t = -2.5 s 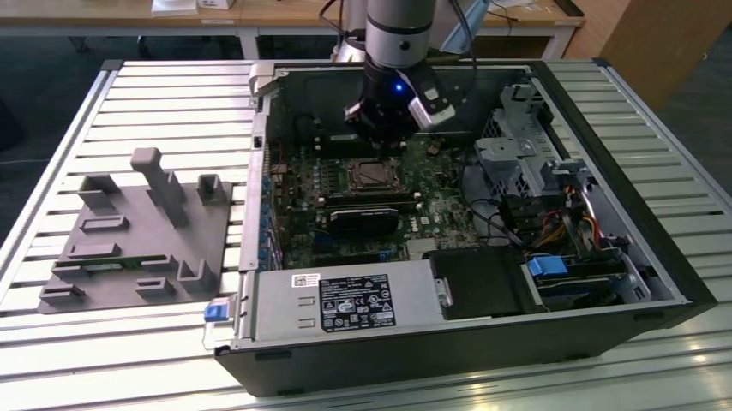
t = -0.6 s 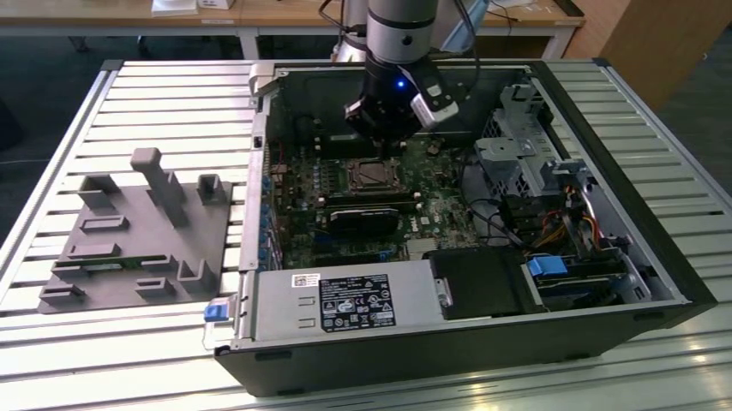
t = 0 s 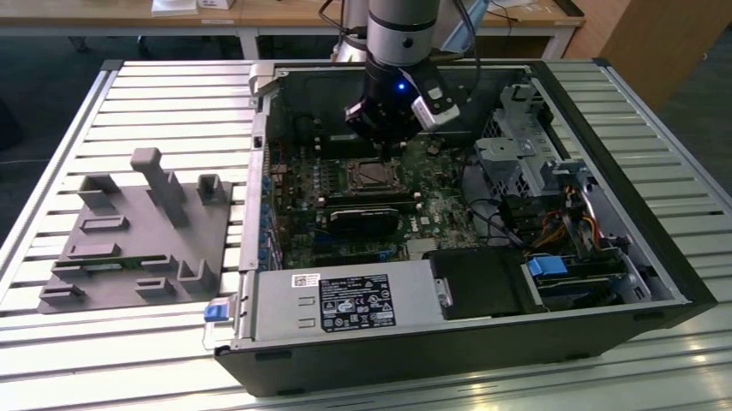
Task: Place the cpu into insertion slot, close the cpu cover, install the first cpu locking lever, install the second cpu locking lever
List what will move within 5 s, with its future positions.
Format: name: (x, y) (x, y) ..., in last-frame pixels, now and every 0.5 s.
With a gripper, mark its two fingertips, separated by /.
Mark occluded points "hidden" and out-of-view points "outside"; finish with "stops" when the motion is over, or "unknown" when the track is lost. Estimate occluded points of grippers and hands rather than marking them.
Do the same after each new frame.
gripper: (391, 178)/(390, 178) (392, 181)/(391, 181) (392, 182)/(391, 182) (392, 182)/(392, 182) (392, 183)/(392, 183) (393, 185)/(392, 185) (392, 183)/(392, 183) (394, 188)/(393, 188) (395, 193)/(394, 193) (396, 197)/(395, 197) (392, 200)/(392, 200)

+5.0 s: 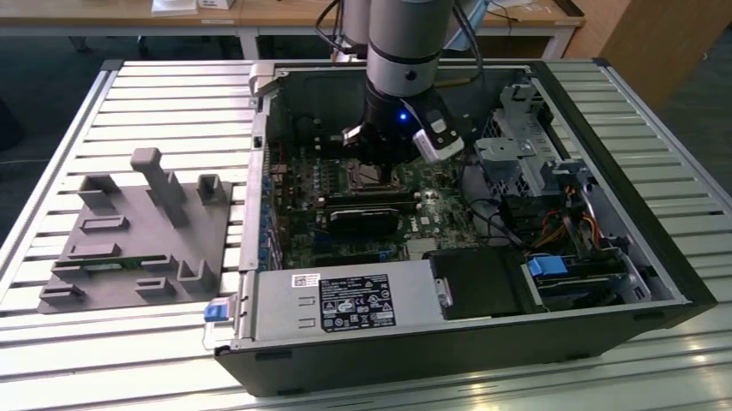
gripper: (392, 200)/(392, 200) (386, 201)/(386, 201) (382, 205)/(382, 205) (380, 206)/(380, 206) (380, 208)/(379, 208) (374, 208)/(374, 208) (370, 211)/(370, 211) (368, 213)/(368, 213) stops

